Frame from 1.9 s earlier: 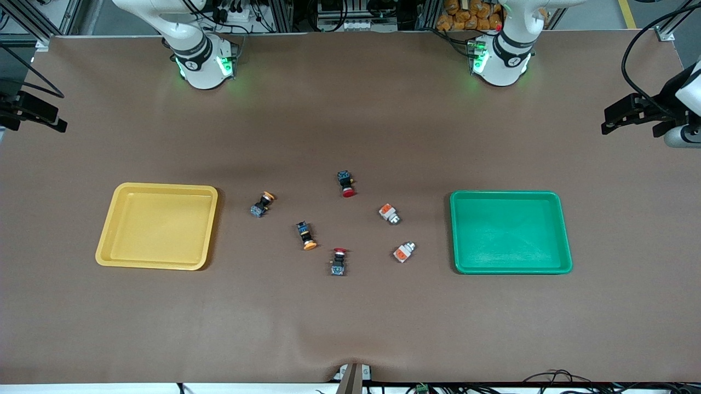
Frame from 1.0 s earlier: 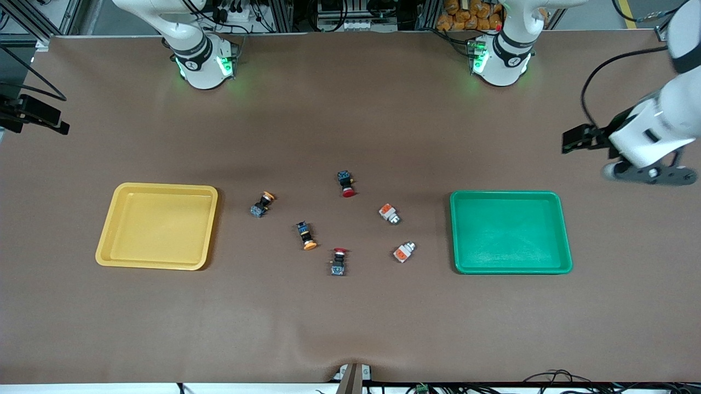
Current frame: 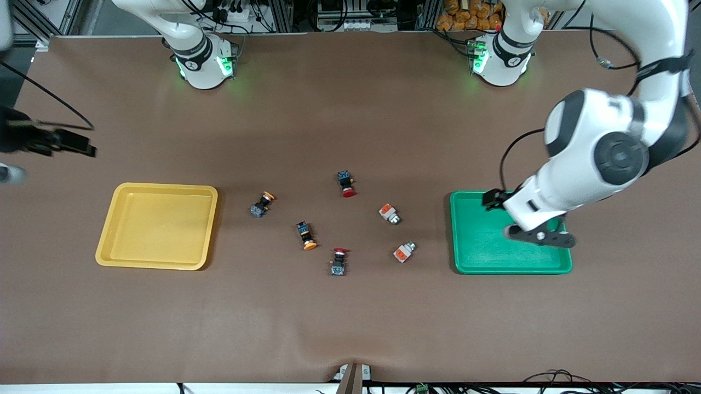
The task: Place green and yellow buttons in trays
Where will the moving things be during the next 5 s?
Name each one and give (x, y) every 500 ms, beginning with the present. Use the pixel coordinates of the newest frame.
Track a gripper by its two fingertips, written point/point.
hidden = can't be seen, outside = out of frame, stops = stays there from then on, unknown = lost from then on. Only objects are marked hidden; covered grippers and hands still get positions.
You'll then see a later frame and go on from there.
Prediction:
yellow-capped black button: (262, 205) (262, 205) (262, 205) (262, 205) (262, 205) (257, 206) (213, 217) (142, 225) hidden hidden hidden
white and orange button: (404, 252) (404, 252) (404, 252) hidden hidden hidden hidden hidden hidden hidden (481, 234)
robot's left gripper: (490, 208)/(527, 214) (443, 238)/(476, 246) (408, 251)/(438, 261) (392, 255)/(421, 266) (386, 252)/(413, 264) (395, 260)/(408, 266) (417, 264)/(430, 269) (460, 256)/(473, 260) (474, 249)/(486, 251) (473, 245)/(494, 249) (462, 246)/(492, 250)
robot's right gripper: (53, 151)/(93, 152) (116, 198)/(151, 196) (182, 212)/(212, 217) (227, 211)/(254, 221) (248, 200)/(271, 208) (250, 203)/(262, 208) (204, 216)/(216, 220) (136, 225)/(149, 226) (95, 229)/(118, 228) (93, 230)/(126, 226) (159, 231)/(190, 218)

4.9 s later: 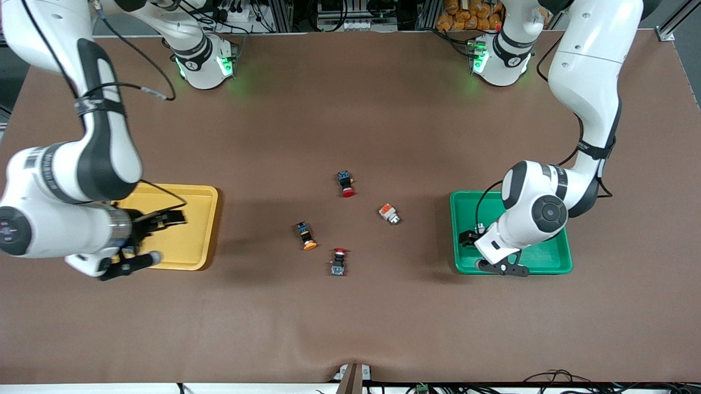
yellow-capped black button: (307, 235) (307, 235) (307, 235) (307, 235) (304, 237) (301, 239) (227, 240) (168, 238) (165, 234) stops
white and orange button: (389, 213) (389, 213) hidden hidden hidden hidden hidden (471, 221) (510, 231) (520, 234) (517, 233)
robot's left gripper: (465, 245)/(494, 250) (437, 242)/(467, 242) (393, 227)/(421, 218) (380, 218)/(406, 207) (382, 220)/(407, 208) (385, 222)/(394, 218) (408, 226)/(417, 223) (475, 228)/(484, 227) (528, 237)/(537, 236) (515, 243)/(524, 243) (509, 243)/(530, 243)
robot's right gripper: (151, 231)/(183, 220) (188, 241)/(214, 219) (240, 254)/(262, 228) (279, 243)/(305, 225) (296, 239)/(320, 224) (300, 239)/(308, 234) (225, 246)/(235, 241) (146, 231)/(163, 222) (104, 209)/(136, 197) (66, 170)/(106, 165) (45, 132)/(88, 129)

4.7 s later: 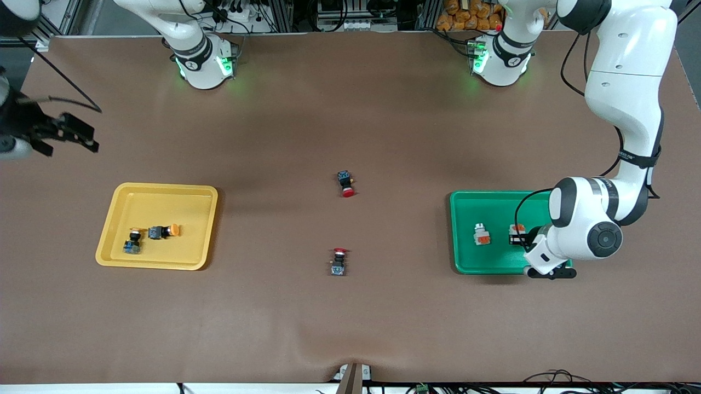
robot's left gripper: (513, 241)/(523, 241) (512, 248)/(541, 248) (525, 260)/(557, 261) (545, 264)/(579, 266) (551, 263)/(587, 267) (556, 241)/(596, 248) (561, 204)/(605, 213) (592, 154)/(642, 160) (603, 131)/(652, 135) (625, 136)/(676, 138) (622, 136)/(672, 138)
robot's right gripper: (54, 153)/(96, 149) (34, 118)/(77, 119) (24, 114)/(68, 116) (26, 115)/(70, 116) (31, 119)/(75, 119) (24, 128)/(69, 126) (23, 128)/(68, 126) (21, 128)/(66, 127) (19, 133)/(63, 138) (27, 136)/(70, 140) (34, 139)/(76, 143)

